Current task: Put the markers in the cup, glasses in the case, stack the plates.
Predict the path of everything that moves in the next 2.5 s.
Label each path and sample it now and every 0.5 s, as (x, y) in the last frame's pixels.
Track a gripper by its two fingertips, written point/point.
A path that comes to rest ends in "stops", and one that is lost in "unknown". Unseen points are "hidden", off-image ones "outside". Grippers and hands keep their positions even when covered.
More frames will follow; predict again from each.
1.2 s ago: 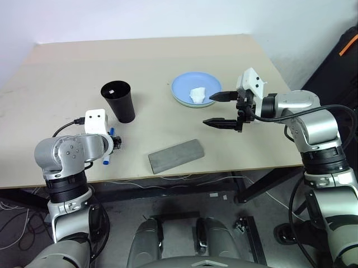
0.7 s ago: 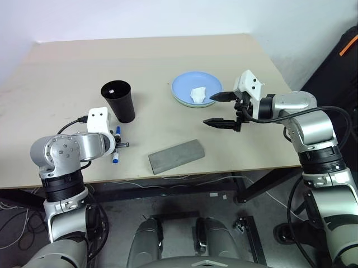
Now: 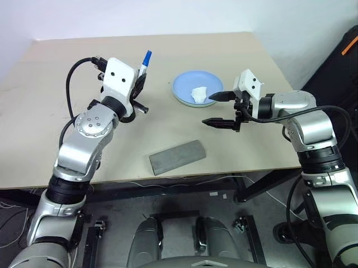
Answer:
white marker with blue cap: (140, 74) (126, 46) (114, 60) (123, 97) (113, 101) (117, 99)
left gripper: (138, 70)/(146, 73) (123, 43)/(131, 45) (110, 57)/(118, 58) (103, 59)/(131, 68) (100, 83)/(126, 93) (95, 111)/(112, 131)
right gripper: (208, 97)/(201, 121) (207, 98)/(201, 123) (208, 98)/(201, 122) (208, 97)/(201, 121) (209, 99)/(202, 123) (219, 93)/(208, 114)

